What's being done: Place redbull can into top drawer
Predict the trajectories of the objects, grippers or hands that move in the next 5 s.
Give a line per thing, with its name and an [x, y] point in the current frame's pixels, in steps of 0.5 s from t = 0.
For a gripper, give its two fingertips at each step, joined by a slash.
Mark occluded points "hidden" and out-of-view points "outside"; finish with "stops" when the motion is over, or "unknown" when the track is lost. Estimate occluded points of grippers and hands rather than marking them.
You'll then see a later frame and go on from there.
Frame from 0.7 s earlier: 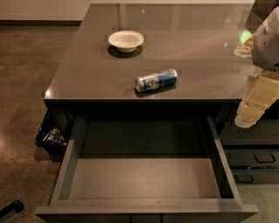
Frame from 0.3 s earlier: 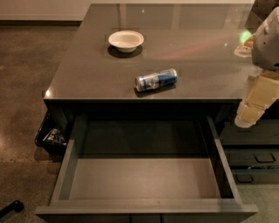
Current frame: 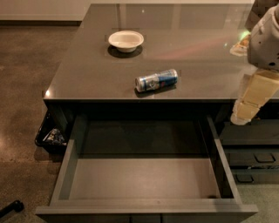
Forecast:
blue and silver Red Bull can: [156, 81] [156, 81] [156, 81] [156, 81] [156, 81] [156, 81] [156, 81] [156, 79] [155, 79] [154, 85] [152, 99]
robot gripper with yellow fingers: [232, 52]/[237, 122] [204, 54]/[210, 112] [194, 55]/[201, 109] [180, 49]/[189, 99] [171, 49]/[181, 95] [166, 52]/[175, 95] [163, 60]/[170, 91] [162, 67]/[167, 85] [162, 69]/[165, 84] [162, 75]/[164, 91] [161, 89]/[162, 107]

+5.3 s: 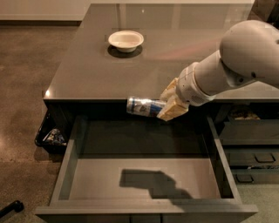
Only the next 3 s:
blue and silver Red Bull can: [151, 108] [151, 116] [151, 132] [151, 146] [151, 152] [150, 158] [150, 158]
robot gripper with yellow fingers: [161, 98]/[160, 117] [162, 107]/[160, 125] [161, 124]/[160, 141] [161, 138]/[160, 155] [160, 144]/[159, 160] [159, 150]/[158, 165] [159, 150]/[158, 166]

